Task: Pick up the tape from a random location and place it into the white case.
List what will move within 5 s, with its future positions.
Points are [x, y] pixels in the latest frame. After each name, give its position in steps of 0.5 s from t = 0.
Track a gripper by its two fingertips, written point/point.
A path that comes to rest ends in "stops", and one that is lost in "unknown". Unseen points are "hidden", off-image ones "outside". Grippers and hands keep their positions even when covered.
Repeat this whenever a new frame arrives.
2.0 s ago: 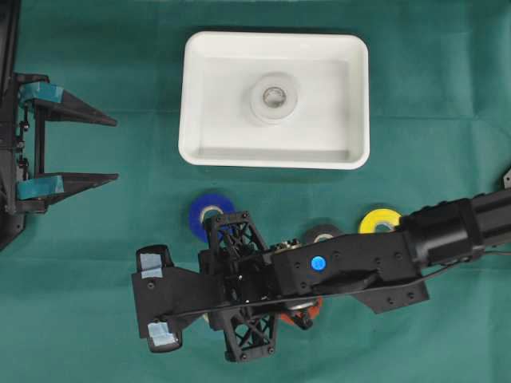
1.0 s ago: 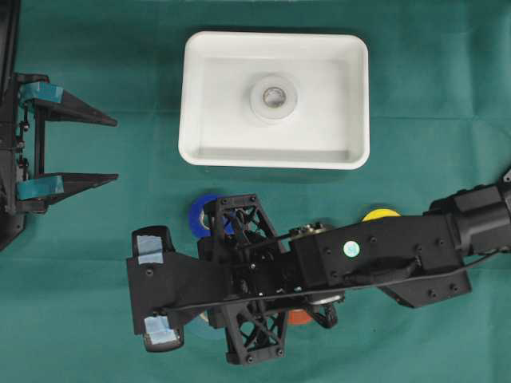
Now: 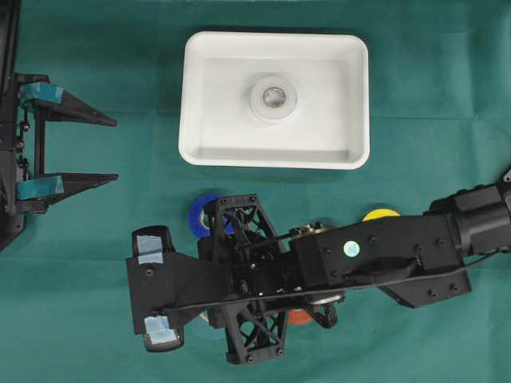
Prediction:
teal tape roll: [210, 312] [209, 287] [206, 182] [215, 94] [249, 58] [315, 63] [341, 68] [339, 68] [338, 69] [335, 75] [330, 86]
robot's right gripper: [208, 295]/[207, 271] [209, 285]/[209, 260] [202, 173]/[206, 151] [211, 65]/[219, 45] [236, 56]/[244, 37] [308, 56]/[316, 38] [334, 59]/[343, 41] [332, 58]/[341, 41] [332, 58]/[341, 41] [324, 66]/[333, 49] [321, 79]/[329, 65]

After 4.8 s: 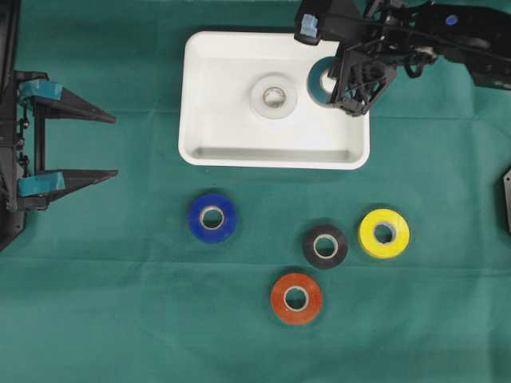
teal tape roll: [332, 81] [328, 93] [327, 93] stops
robot's right gripper: [324, 73]/[332, 58] [321, 85]/[329, 71] [320, 85]/[327, 71] [317, 94]/[335, 62] [317, 97]/[340, 58] [330, 66]/[357, 22] [343, 45]/outside [329, 68]/[356, 17] [304, 135]/[320, 78] [379, 152]/[388, 90] [427, 174]/[430, 115]

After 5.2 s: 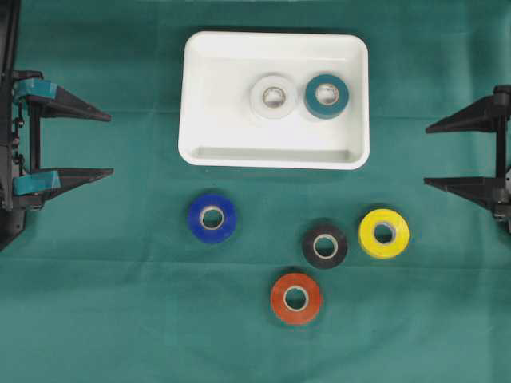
robot's left gripper: [110, 113]/[112, 177] [110, 114]/[112, 178] [113, 163]/[101, 228] [108, 206]/[83, 271] [129, 212]/[105, 277] [190, 226]/[168, 293] [270, 248]/[250, 317] [315, 265]/[296, 334] [318, 271]/[301, 337] [314, 282]/[296, 346] [313, 282]/[296, 346]

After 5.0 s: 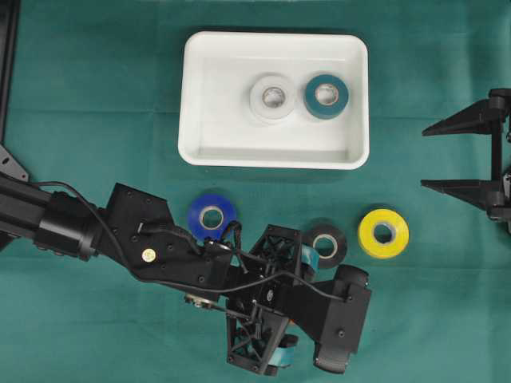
red tape roll: [296, 298] [296, 298] [296, 298] [296, 298] [296, 298] [296, 298] [296, 295] [296, 294] [296, 294] [296, 293] [294, 288]
robot's left gripper: [313, 282]/[296, 346] [313, 281]/[296, 345] [313, 282]/[296, 346] [309, 284]/[294, 343] [304, 294]/[290, 349] [299, 295]/[286, 348] [296, 305]/[290, 329] [295, 309]/[292, 322] stops

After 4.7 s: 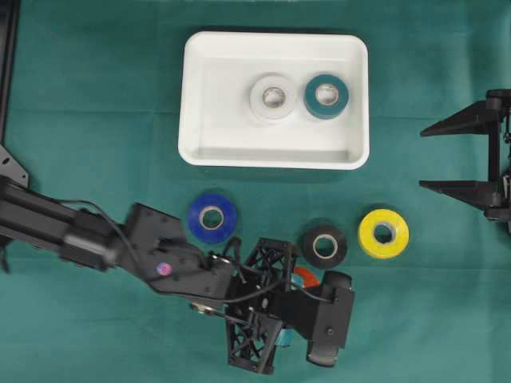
red tape roll: [296, 293] [292, 285] [279, 287] [271, 285] [267, 268] [244, 169] [220, 71] [214, 52] [212, 54] [212, 60] [219, 80]
robot's left gripper: [296, 309]/[293, 323] [296, 304]/[292, 320] [281, 307]/[276, 325] [273, 304]/[268, 321] [274, 303]/[269, 321] [265, 193]/[264, 209] [227, 69]/[231, 83] [219, 61]/[223, 74] [217, 60]/[222, 73] [221, 70]/[225, 81] [228, 91]/[232, 101]

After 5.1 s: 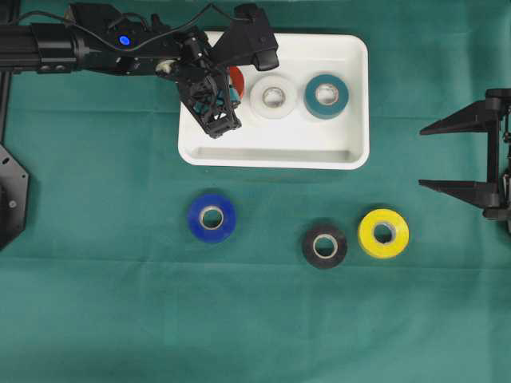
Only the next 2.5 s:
red tape roll: [221, 85] [221, 85] [226, 96] stops
robot's left gripper: [228, 92]/[232, 102] [229, 92]/[233, 103] [224, 76]/[240, 120] [219, 55]/[236, 104] [216, 51]/[231, 105] [242, 126]/[241, 187]

